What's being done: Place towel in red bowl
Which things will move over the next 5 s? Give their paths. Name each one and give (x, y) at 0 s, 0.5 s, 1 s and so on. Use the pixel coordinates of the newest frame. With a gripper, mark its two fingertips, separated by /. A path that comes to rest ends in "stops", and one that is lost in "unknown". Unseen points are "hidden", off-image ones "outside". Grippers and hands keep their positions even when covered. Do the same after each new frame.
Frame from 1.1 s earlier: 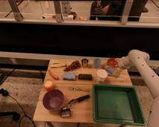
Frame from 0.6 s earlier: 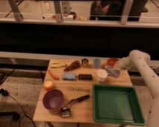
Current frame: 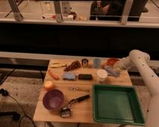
blue-gray towel: (112, 71) (112, 71) (112, 71) (112, 71) (112, 71) (112, 70) (112, 70) (112, 69) (112, 68) (111, 64) (111, 61)
robot's right gripper: (114, 72)/(114, 64) (114, 74)/(115, 61) (113, 75)/(114, 62) (114, 71)/(114, 65) (114, 68)/(114, 67) (114, 67)/(114, 66) (113, 67)/(113, 66) (114, 66)/(114, 65) (116, 64)/(116, 62) (115, 61)/(116, 60) (114, 57)/(114, 56)

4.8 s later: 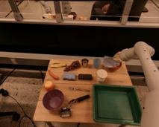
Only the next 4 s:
blue-gray towel: (111, 62) (111, 60) (111, 58) (112, 58) (113, 59) (113, 59) (113, 59) (113, 61) (114, 62)
robot's right gripper: (114, 58)/(114, 57) (113, 56)/(114, 54) (114, 55)/(114, 54) (115, 55)/(115, 54) (117, 56)/(117, 55) (115, 57)/(116, 55) (115, 59)/(116, 54) (115, 63)/(118, 50) (114, 63)/(117, 50)

